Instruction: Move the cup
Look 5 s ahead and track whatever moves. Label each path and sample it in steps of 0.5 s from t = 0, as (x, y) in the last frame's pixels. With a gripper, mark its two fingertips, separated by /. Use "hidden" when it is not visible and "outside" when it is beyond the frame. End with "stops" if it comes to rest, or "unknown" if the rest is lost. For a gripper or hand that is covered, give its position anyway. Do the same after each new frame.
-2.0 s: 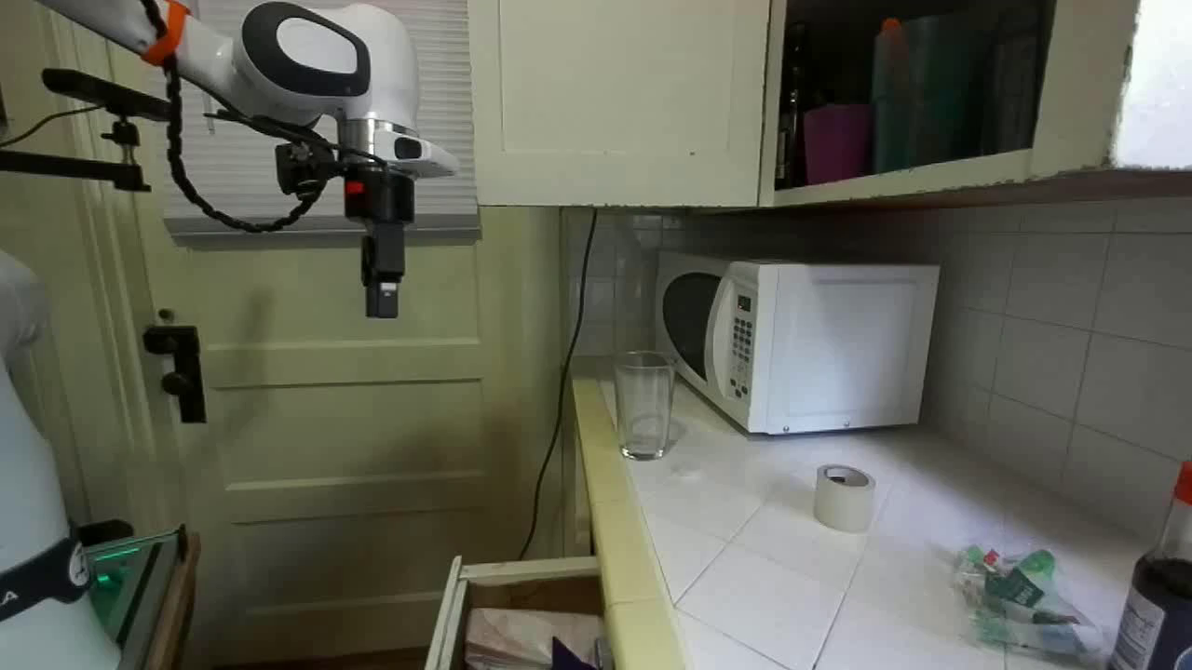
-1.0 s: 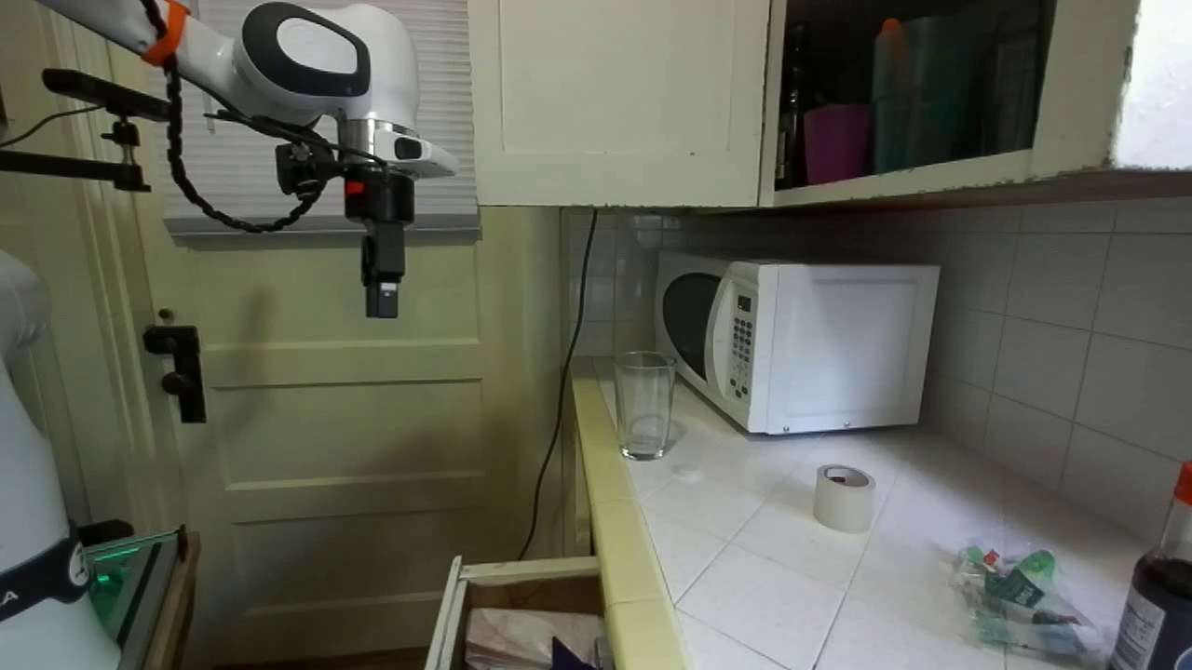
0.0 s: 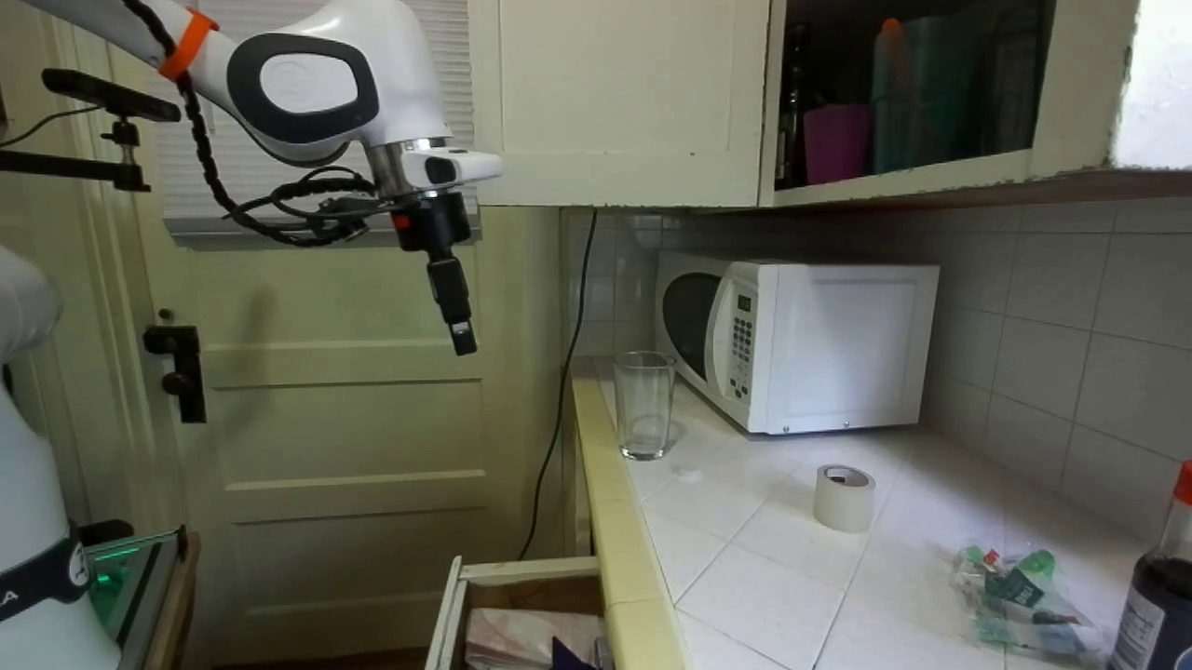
gripper: (468, 354)/(461, 336) (510, 361)/(509, 340) (549, 356)/(551, 331) (585, 338)/(593, 313) (641, 343)/(640, 314) (665, 358)/(666, 335) (668, 355)/(669, 333) (676, 361)/(663, 341) (681, 366)/(660, 353) (673, 368)/(652, 358) (670, 379)/(657, 372)

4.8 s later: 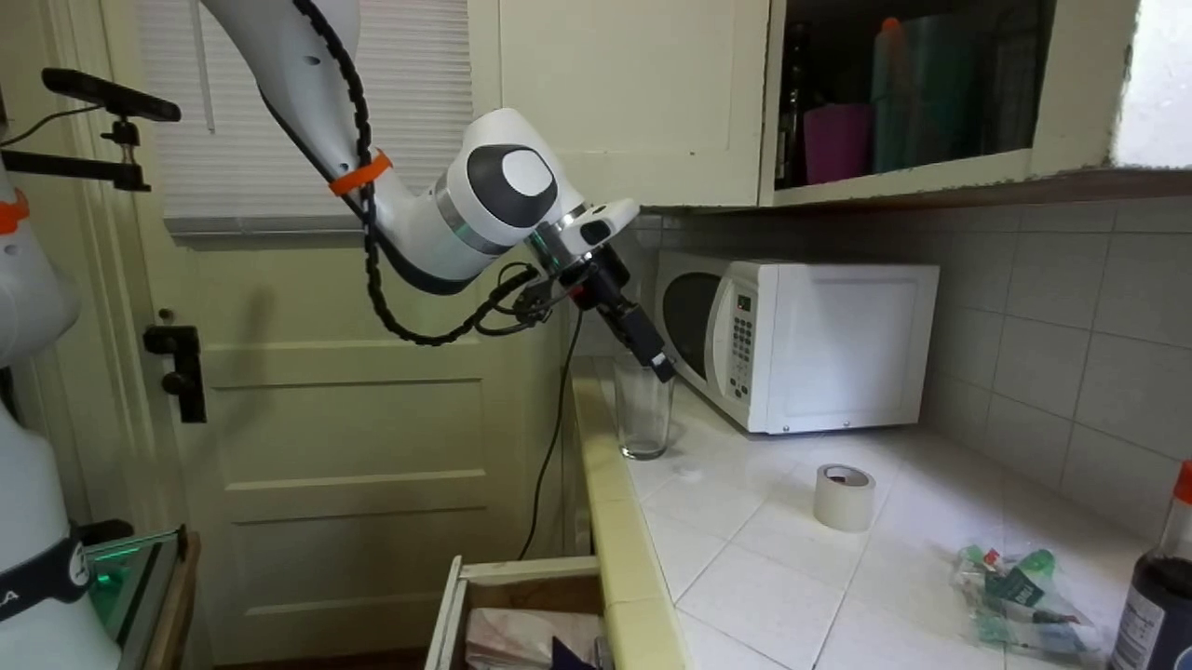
clear drinking glass: (644, 406) (646, 406) (652, 406) (701, 428) (738, 390) (757, 377) (786, 380) (824, 380) (875, 378) (896, 378) (914, 383)
gripper: (670, 377)/(652, 367) (667, 378)/(663, 375) (667, 376)/(666, 374) (707, 395)/(706, 394) (748, 350)/(748, 348) (754, 348)/(755, 346) (797, 330)/(797, 328) (830, 356)/(829, 353) (890, 347)/(889, 345) (880, 359)/(880, 357) (924, 342)/(923, 339)

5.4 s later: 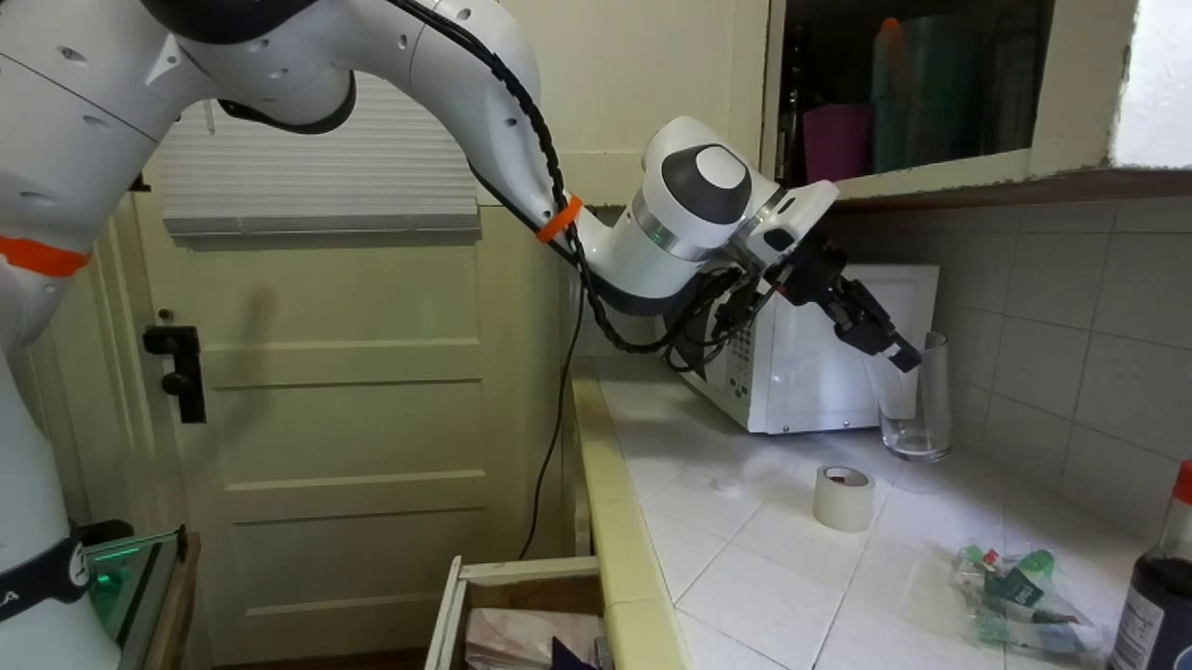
clear drinking glass: (911, 395) (920, 409) (915, 412) (917, 420) (942, 424) (941, 430) (937, 435) (931, 429) (911, 413) (890, 415) (886, 418)
gripper: (914, 364)/(914, 362) (922, 385)/(921, 382) (916, 386)/(916, 383) (920, 398)/(920, 395) (955, 403)/(955, 399) (954, 406)/(953, 403) (953, 411)/(952, 408) (950, 403)/(949, 401) (921, 381)/(921, 378) (901, 384)/(901, 382) (897, 385)/(897, 383)

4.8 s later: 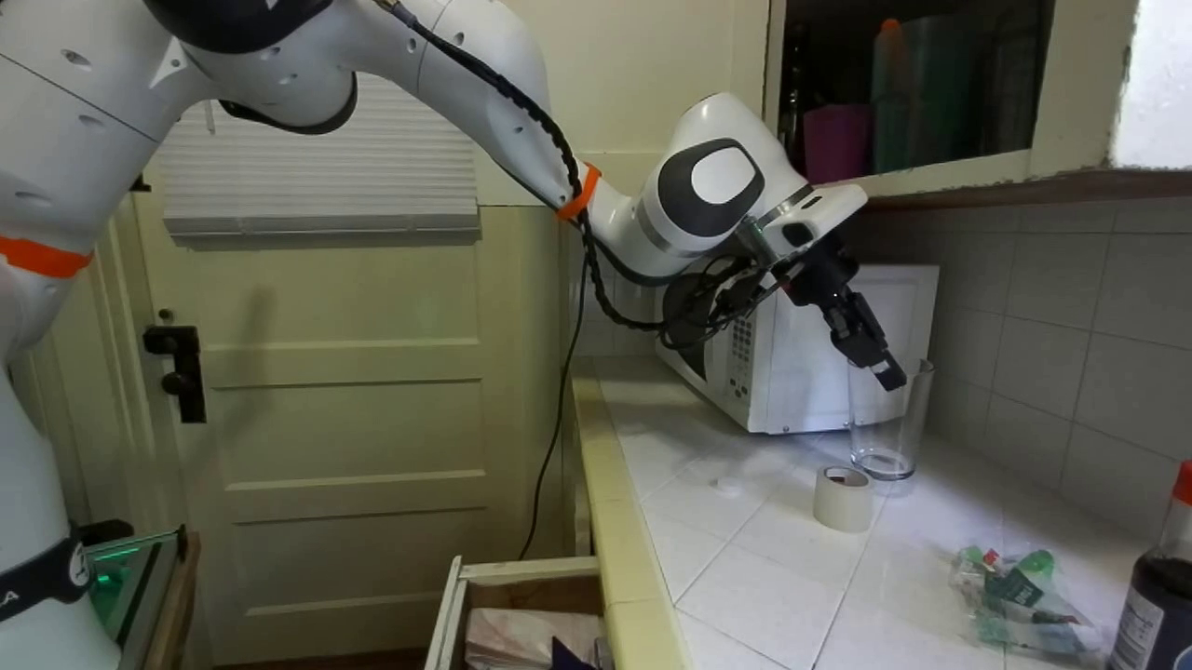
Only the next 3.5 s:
clear drinking glass: (888, 417) (881, 421) (872, 427) (865, 431) stops
gripper: (899, 385)/(898, 383) (893, 386)/(893, 384) (885, 390)/(885, 387) (876, 400)/(876, 398) (873, 401)/(873, 398) (878, 391)/(876, 372) (882, 372)/(875, 348) (884, 334)/(852, 318)

